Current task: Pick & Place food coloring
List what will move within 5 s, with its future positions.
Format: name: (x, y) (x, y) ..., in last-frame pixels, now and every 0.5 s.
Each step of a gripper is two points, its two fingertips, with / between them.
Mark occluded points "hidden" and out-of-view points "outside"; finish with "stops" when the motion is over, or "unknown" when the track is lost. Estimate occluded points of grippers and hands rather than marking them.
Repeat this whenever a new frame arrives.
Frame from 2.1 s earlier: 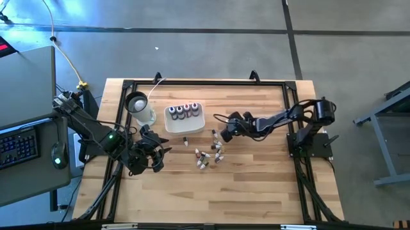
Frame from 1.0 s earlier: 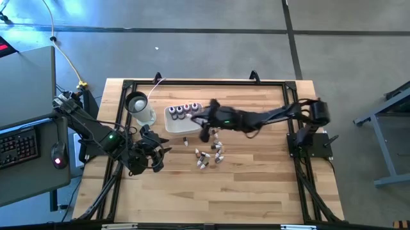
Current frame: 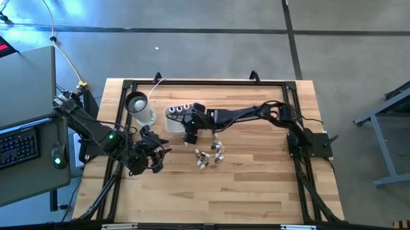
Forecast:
robot's left gripper: (169, 142)/(172, 149) (171, 147)/(173, 154) (178, 152)/(181, 159) (180, 147)/(185, 151) stops
robot's right gripper: (184, 126)/(186, 121) (210, 131)/(211, 126) (214, 129)/(216, 126) (213, 132)/(215, 128) (216, 135)/(216, 132) (230, 145)/(228, 138) (232, 144)/(230, 137) (230, 136)/(230, 131) (244, 145)/(244, 137) (249, 146)/(249, 139) (247, 147)/(248, 142)

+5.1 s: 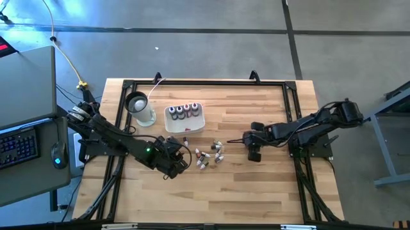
dark food coloring bottle: hidden (208, 120) hidden hidden (187, 120) stops
robot's left gripper: (180, 148)/(184, 153) (178, 153)/(182, 158) (170, 143)/(174, 149) (166, 137)/(170, 143) (170, 139)/(174, 144) (181, 147)/(186, 150) (185, 142)/(190, 144) (183, 137)/(189, 139) (182, 139)/(188, 141) (184, 139)/(186, 140) (193, 133)/(196, 134)
robot's right gripper: (246, 147)/(246, 144) (211, 127)/(211, 124) (182, 119)/(183, 116) (182, 119)/(183, 115) (203, 110)/(205, 104) (240, 112)/(244, 108) (239, 114)/(243, 109) (237, 117)/(241, 112) stops

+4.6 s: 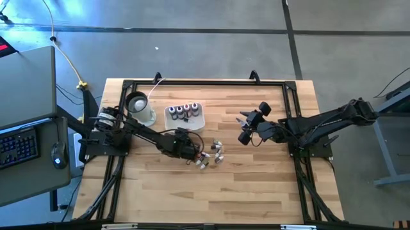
green food coloring bottle: (218, 142) (218, 142) (218, 142) (218, 142) (218, 142) (218, 142) (218, 142) (218, 142) (212, 138) (202, 130) hidden
robot's left gripper: (186, 140)/(188, 141) (192, 128)/(194, 130) (187, 120)/(190, 121) (190, 120)/(192, 122) (190, 120)/(192, 122) (195, 119)/(198, 122) (189, 117)/(193, 122) (174, 131)/(179, 137) (165, 140)/(170, 145) (163, 138)/(167, 143) (160, 137)/(165, 142)
robot's right gripper: (236, 118)/(240, 113) (236, 119)/(239, 114) (235, 121)/(238, 116) (235, 121)/(238, 116) (234, 122)/(238, 117) (234, 122)/(237, 117) (229, 135)/(231, 130) (217, 144)/(219, 140) (216, 144)/(217, 140) (204, 133)/(205, 130) (184, 121)/(185, 118)

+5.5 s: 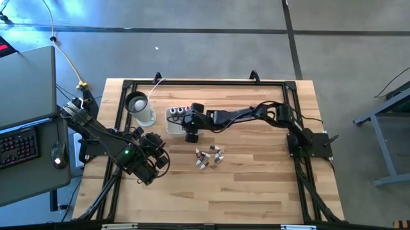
blue food coloring bottle: (218, 153) (218, 153) hidden hidden hidden hidden hidden hidden hidden hidden (189, 126)
brown food coloring bottle: (219, 159) (219, 159) hidden hidden hidden hidden hidden hidden (225, 151) stops
robot's right gripper: (185, 125)/(186, 120) (202, 137)/(203, 130) (217, 161)/(217, 155) (219, 164)/(218, 159) (214, 157)/(214, 152) (214, 158)/(214, 152) (215, 159)/(215, 154) (214, 158)/(214, 156) (187, 125)/(187, 121) (189, 119)/(190, 115) (195, 120)/(196, 113)

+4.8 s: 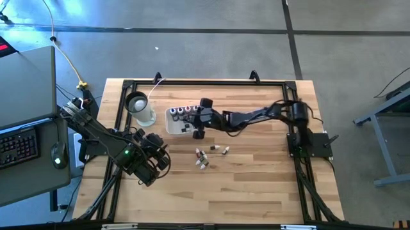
robot's left gripper: (163, 139)/(167, 144) (169, 143)/(173, 148) (189, 149)/(195, 153) (191, 150)/(196, 153) (195, 150)/(200, 152) (197, 149)/(202, 151) (195, 152)/(200, 154) (193, 154)/(199, 157) (190, 157)/(195, 160) (189, 159)/(192, 161) (183, 134)/(185, 135)
robot's right gripper: (189, 119)/(190, 113) (219, 126)/(221, 120) (227, 121)/(230, 116) stops

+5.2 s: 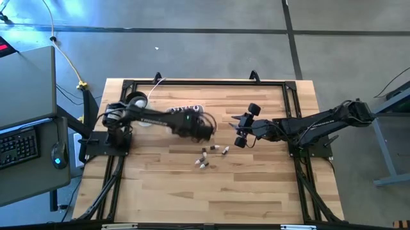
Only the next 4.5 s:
dark food coloring bottle: (215, 147) (215, 147) (215, 147) (215, 147) (215, 147) (215, 147) (209, 144) (192, 129) hidden hidden
robot's left gripper: (182, 124)/(184, 125) (186, 125)/(188, 127) (188, 120)/(192, 125) (186, 123)/(189, 129) (173, 145)/(176, 152) (176, 154)/(178, 160) stops
robot's right gripper: (229, 123)/(232, 117) (229, 123)/(232, 117) (229, 123)/(231, 118) (225, 140)/(225, 134) (216, 148)/(216, 143) (215, 152)/(215, 147) (211, 152)/(211, 149) (190, 125)/(191, 122) (184, 128)/(185, 123) (197, 143)/(196, 138)

